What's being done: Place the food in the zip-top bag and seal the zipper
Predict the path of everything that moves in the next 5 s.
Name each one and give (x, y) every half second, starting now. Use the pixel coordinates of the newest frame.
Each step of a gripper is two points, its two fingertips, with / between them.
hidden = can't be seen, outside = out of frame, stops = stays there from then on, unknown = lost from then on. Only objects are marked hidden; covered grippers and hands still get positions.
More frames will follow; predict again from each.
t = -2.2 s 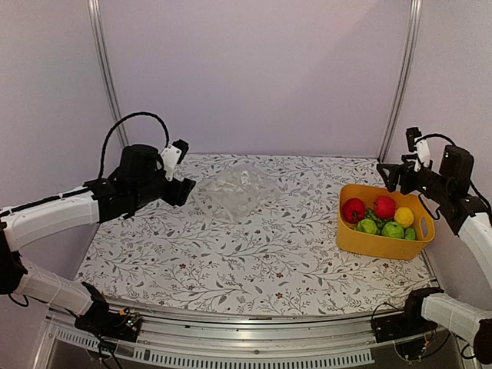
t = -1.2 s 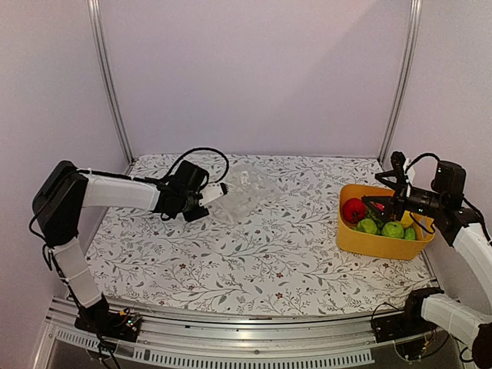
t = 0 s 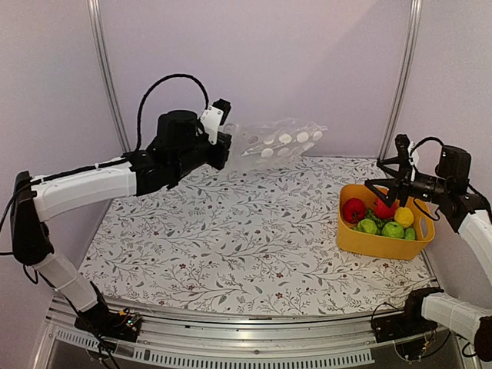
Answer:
clear zip-top bag: (271, 145) (254, 165) (261, 170) (270, 173) (272, 184) (274, 191) (275, 187) (271, 184) (265, 189) (263, 198) (261, 206)
robot's left gripper: (230, 140)/(230, 140) (229, 177)/(229, 177) (243, 163)/(243, 163) (262, 189)/(263, 189) (269, 189)/(270, 189) (263, 199)/(278, 195) (269, 197)/(272, 197) (258, 190)/(258, 190) (245, 194)/(245, 194) (244, 198)/(244, 198) (249, 206)/(249, 206)
robot's right gripper: (366, 182)/(378, 164) (329, 160)/(334, 141) (292, 168)/(298, 153) (279, 183)/(288, 165) (287, 174)/(299, 167) (285, 177)/(285, 177) (287, 173)/(287, 173) (292, 175)/(302, 172) (315, 189)/(322, 168) (351, 192)/(364, 180) (381, 192)/(399, 188)

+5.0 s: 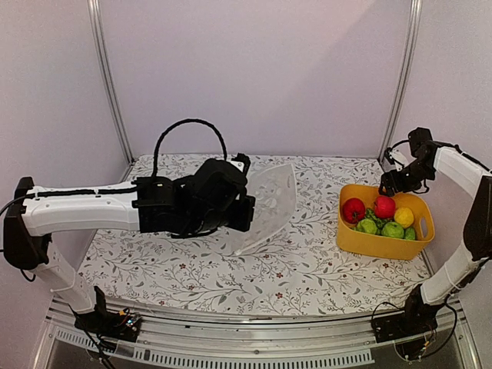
clear zip-top bag: (261, 206) (261, 209) (262, 212) (269, 216) (286, 212) (304, 187) (295, 182) (286, 177) (276, 172) (257, 187) (258, 199)
red apple: (384, 207) (385, 207) (386, 205) (380, 189) (355, 165) (336, 165) (312, 178) (288, 191) (263, 205) (236, 223) (241, 228)
robot's left gripper: (249, 206)/(249, 206) (248, 210)/(248, 210) (248, 211)/(248, 211) (255, 214)/(255, 214) (275, 206)/(275, 206) (297, 187)/(297, 187) (301, 191)/(301, 191) (302, 190)/(302, 190) (271, 169)/(271, 169) (251, 179)/(251, 179) (247, 199)/(247, 199)
robot's right gripper: (381, 192)/(399, 188) (378, 200)/(397, 198) (379, 206)/(394, 205) (377, 188)/(391, 185) (352, 169)/(357, 160) (337, 169)/(341, 159) (317, 185)/(326, 175) (314, 186)/(328, 172) (349, 150)/(365, 135) (360, 192)/(375, 184) (353, 200)/(369, 196)

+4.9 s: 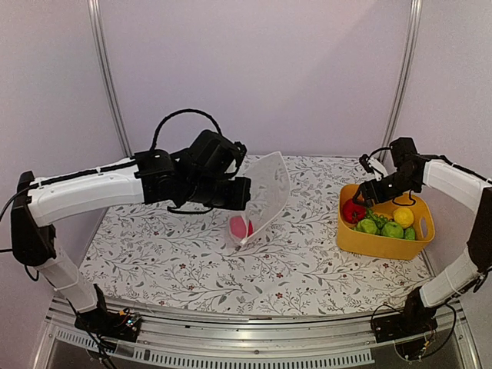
clear zip-top bag: (258, 199) (259, 199) (259, 199) (259, 200) (260, 200) (262, 200) (263, 198) (264, 198) (265, 199) (264, 206) (266, 211)
red apple: (241, 227) (241, 230) (241, 231) (241, 231) (241, 231) (243, 231) (246, 231) (247, 231) (247, 231) (240, 239) (242, 255)
red tomato: (354, 210) (354, 210) (354, 210) (355, 210) (355, 210) (352, 187) (343, 155) (316, 161) (286, 172) (277, 184) (250, 232)
robot's left gripper: (248, 197)/(248, 197) (247, 195)/(247, 195) (247, 196)/(247, 196) (247, 196)/(247, 196) (248, 197)/(248, 197) (252, 196)/(252, 196) (255, 196)/(255, 196) stops
robot's right gripper: (354, 200)/(370, 196) (352, 201)/(368, 197) (349, 202)/(366, 199) (347, 207)/(365, 204) (348, 209)/(363, 206) (358, 192)/(373, 186) (344, 153)/(356, 142) (315, 167)/(319, 150) (283, 181)/(288, 163) (272, 182)/(285, 166) (274, 173)/(288, 152)

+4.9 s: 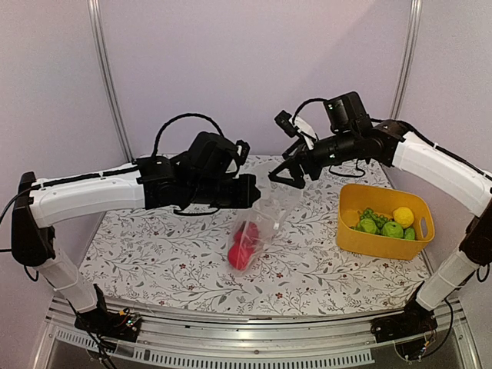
yellow lemon: (404, 218) (404, 218) (404, 218) (404, 218) (404, 218) (404, 218) (404, 218) (406, 209) (394, 189) (362, 172) (327, 181)
robot's left gripper: (259, 195)/(259, 195) (259, 196)/(259, 196) (259, 197)/(259, 197) (259, 199)/(259, 199) (259, 201)/(259, 201) (258, 203)/(258, 203) (258, 204)/(258, 204) (259, 204)/(259, 204) (262, 205)/(262, 205) stops
robot's right gripper: (270, 177)/(284, 157) (304, 162)/(319, 140) (350, 176)/(370, 162) (390, 200)/(412, 194) (396, 211)/(416, 205) (394, 214)/(414, 209) (394, 217)/(411, 212) (399, 207)/(415, 202) (386, 190)/(401, 184) (356, 171)/(367, 163) (311, 176)/(319, 164)

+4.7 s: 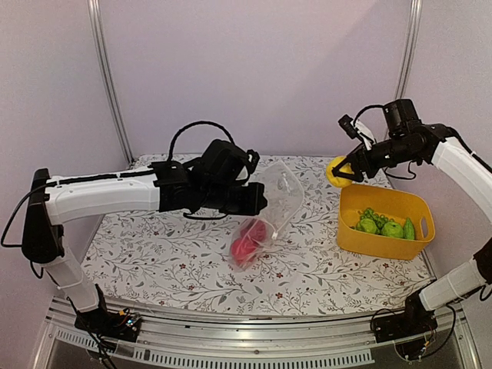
yellow lemon: (341, 171) (315, 190) (289, 208) (267, 235) (264, 235) stops
robot's right gripper: (334, 172)/(344, 163) (294, 187)/(300, 173) (274, 213)/(279, 195) (275, 225)/(276, 203) (289, 208)/(291, 179) (325, 203)/(335, 181) (361, 207)/(376, 196) (366, 213)/(382, 206) (363, 222)/(376, 215) (356, 231)/(367, 223) (361, 213)/(370, 208)

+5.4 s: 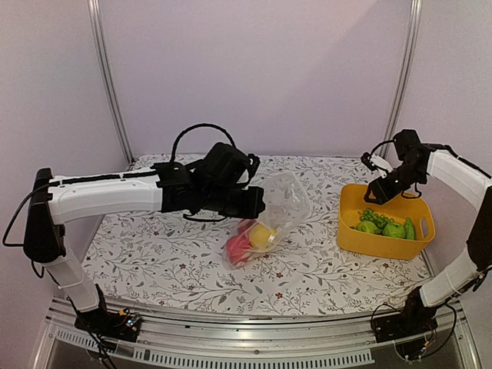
clear zip-top bag: (270, 218) (270, 218) (270, 219) (270, 219) (270, 219) (270, 219) (277, 225) (281, 228) (277, 227) (274, 231) (273, 231)
red apple: (238, 249) (238, 249) (238, 249) (238, 249) (238, 249) (237, 249) (245, 248) (249, 248) (245, 248) (238, 248) (238, 248)
red tomato: (251, 231) (251, 231) (251, 231) (251, 231) (251, 231) (250, 230) (262, 230) (269, 232) (263, 233) (255, 234) (255, 234)
yellow lemon: (262, 236) (263, 236) (263, 236) (263, 236) (263, 236) (262, 237) (269, 241) (274, 244) (270, 243) (264, 247) (264, 247)
green apple: (394, 232) (394, 232) (395, 232) (397, 231) (393, 207) (355, 181) (315, 179) (295, 195) (289, 210) (281, 229) (281, 230)
robot's right gripper: (366, 200)/(376, 193) (387, 223)/(404, 213) (385, 232)/(402, 223) (389, 232)/(402, 225) (386, 204)/(398, 196) (352, 178)/(361, 168) (304, 183)/(307, 168) (289, 205)/(293, 187) (285, 212)/(293, 184) (297, 236)/(292, 208) (293, 266)/(289, 241)

